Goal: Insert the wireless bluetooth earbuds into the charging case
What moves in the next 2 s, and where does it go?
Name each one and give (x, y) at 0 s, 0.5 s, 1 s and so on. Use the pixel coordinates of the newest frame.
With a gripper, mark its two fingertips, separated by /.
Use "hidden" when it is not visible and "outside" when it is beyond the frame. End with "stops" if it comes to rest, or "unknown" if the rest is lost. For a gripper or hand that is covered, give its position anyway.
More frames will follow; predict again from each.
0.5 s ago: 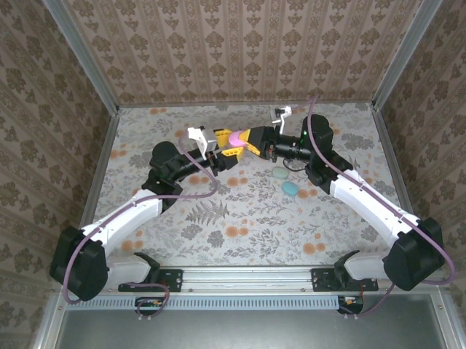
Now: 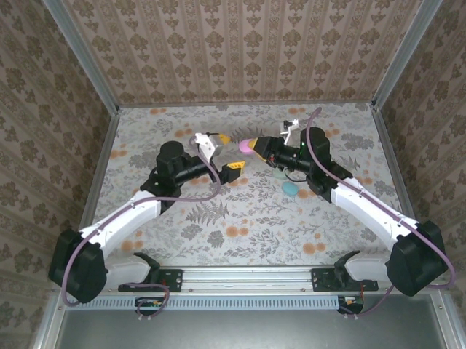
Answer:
pink charging case: (248, 146) (247, 176) (247, 192) stops
robot's left gripper: (230, 141)/(244, 162) (202, 145)/(224, 163) (198, 145)/(221, 161) (194, 144)/(218, 159) (138, 156)/(165, 155)
robot's right gripper: (251, 144)/(253, 148) (247, 173)/(252, 176) (245, 188)/(250, 191) (256, 187)/(268, 191) (325, 166)/(348, 171)

